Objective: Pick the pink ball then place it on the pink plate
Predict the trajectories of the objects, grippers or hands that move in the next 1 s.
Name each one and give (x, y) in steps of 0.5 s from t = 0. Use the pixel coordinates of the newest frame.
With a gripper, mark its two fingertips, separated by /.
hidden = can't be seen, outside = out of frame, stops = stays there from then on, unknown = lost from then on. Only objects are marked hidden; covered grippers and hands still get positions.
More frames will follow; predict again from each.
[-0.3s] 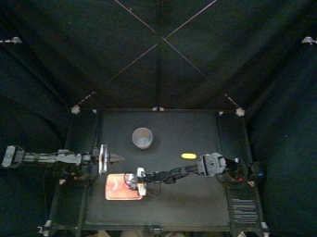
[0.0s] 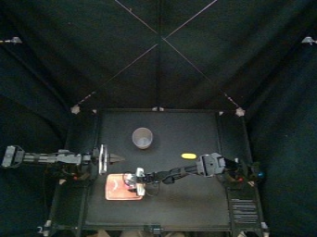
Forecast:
right gripper: (125, 180)/(127, 191) (130, 178)/(133, 189) (155, 166)/(155, 179)

